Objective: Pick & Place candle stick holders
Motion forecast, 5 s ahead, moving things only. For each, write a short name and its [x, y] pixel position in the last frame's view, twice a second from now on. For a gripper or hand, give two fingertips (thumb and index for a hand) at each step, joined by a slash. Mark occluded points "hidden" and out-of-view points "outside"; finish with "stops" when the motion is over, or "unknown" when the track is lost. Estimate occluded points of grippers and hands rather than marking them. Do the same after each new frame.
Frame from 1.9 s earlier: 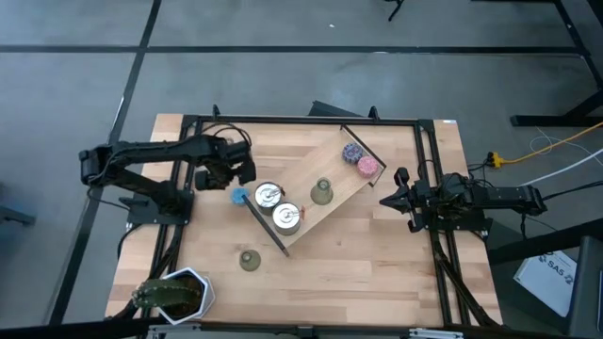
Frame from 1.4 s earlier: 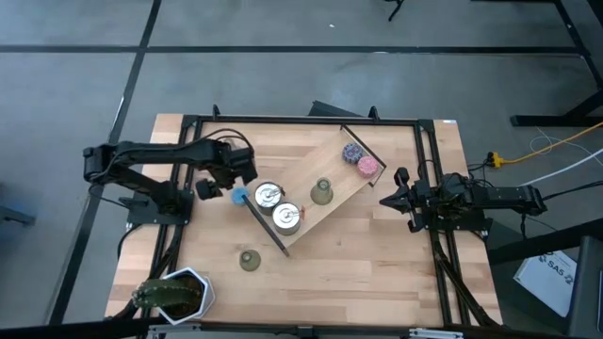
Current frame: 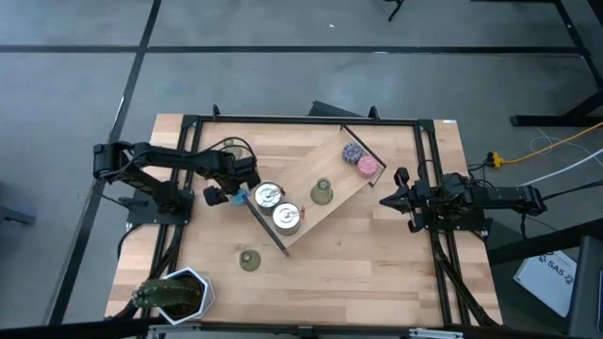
light blue candle: [239, 196] [239, 196] [239, 196] [237, 197] [237, 195] [236, 188] [236, 180] [240, 160] [251, 143] [273, 129] [294, 122]
robot's left gripper: [231, 199]/[252, 190] [232, 199]/[252, 191] [233, 199]/[250, 191] [232, 200]/[249, 193] [233, 200]/[249, 193] [230, 195]/[247, 189] [230, 182]/[247, 178] [234, 161]/[251, 159] [245, 141]/[262, 144] [270, 123]/[284, 130] [289, 115]/[300, 125]

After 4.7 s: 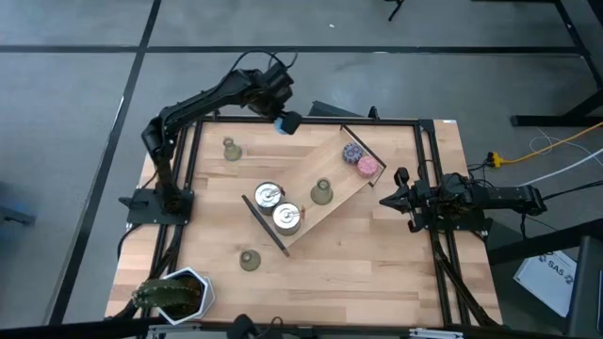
light blue candle: [284, 124] [301, 120] [318, 116] [324, 133] [325, 144] [323, 147] [323, 151] stops
robot's left gripper: [281, 119]/[294, 127] [298, 110]/[307, 122] [317, 109]/[325, 124] [329, 128]/[334, 143] [324, 139]/[330, 152] [324, 141]/[330, 154] [322, 143]/[329, 156] [321, 148]/[328, 161] [321, 148]/[328, 161] [321, 146]/[329, 161] [318, 140]/[327, 156]

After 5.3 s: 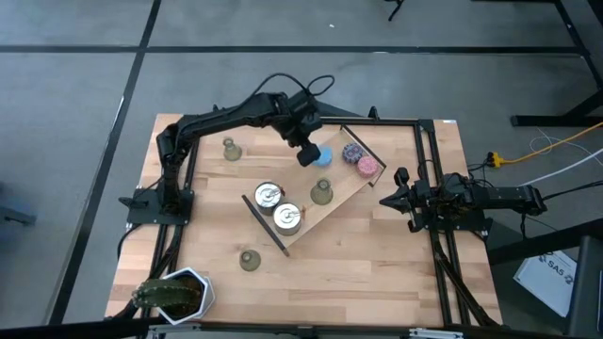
light blue candle: [322, 155] [322, 155] [322, 155] [322, 155] [322, 155] [325, 153] [326, 151] [329, 148] [332, 145] [335, 143] [338, 141]
robot's left gripper: [312, 145]/[319, 158] [311, 153]/[315, 162] [311, 159]/[312, 161] [312, 167]/[312, 167] [316, 169]/[316, 169] [320, 162]/[320, 162] [325, 162]/[325, 162] [323, 157]/[323, 157] [328, 154]/[328, 154] [322, 147]/[322, 147] [329, 145]/[329, 145]

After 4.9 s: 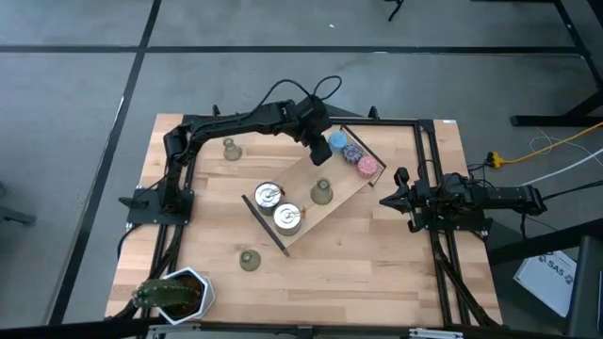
tattooed human hand: outside outside outside outside outside outside outside [601, 272]/[585, 259] [596, 275]/[574, 268] [592, 278]/[569, 275] [589, 279]/[568, 277]
robot's left gripper: [329, 145]/[329, 145] [332, 142]/[332, 142] [328, 147]/[328, 147] [315, 142]/[315, 142] [300, 143]/[300, 143] [279, 149]/[279, 149] [255, 147]/[255, 147] [241, 144]/[241, 144] [228, 143]/[228, 143] [221, 137]/[227, 142] [219, 134]/[232, 142]

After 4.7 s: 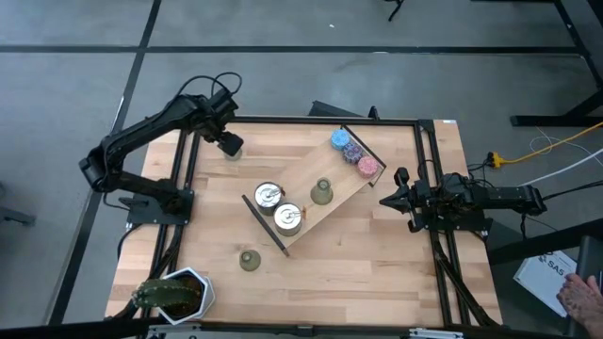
robot's left gripper: [219, 136]/[228, 142] [218, 132]/[232, 142] [217, 141]/[234, 151] [220, 136]/[240, 145] [222, 135]/[241, 143] [221, 138]/[239, 146] [223, 139]/[237, 145] [224, 139]/[235, 144] [225, 140]/[235, 144] [227, 141]/[236, 144] [228, 135]/[237, 139]

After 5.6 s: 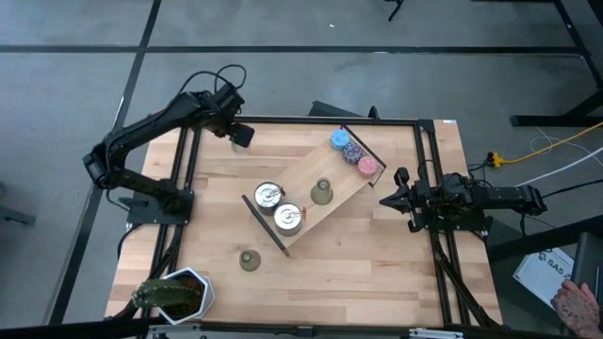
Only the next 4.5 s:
green glass candlestick holder: [239, 142] [250, 138] [261, 134] [277, 137] [294, 141] [309, 148] [318, 156] [322, 163] [325, 166] [327, 167]
robot's left gripper: [231, 129]/[240, 134] [244, 126]/[253, 132] [258, 125]/[266, 132] [265, 125]/[273, 133] [291, 123]/[296, 133] [308, 131]/[311, 143] [319, 140]/[319, 152] [324, 148]/[324, 160] [327, 149]/[326, 161] [330, 152]/[329, 164]

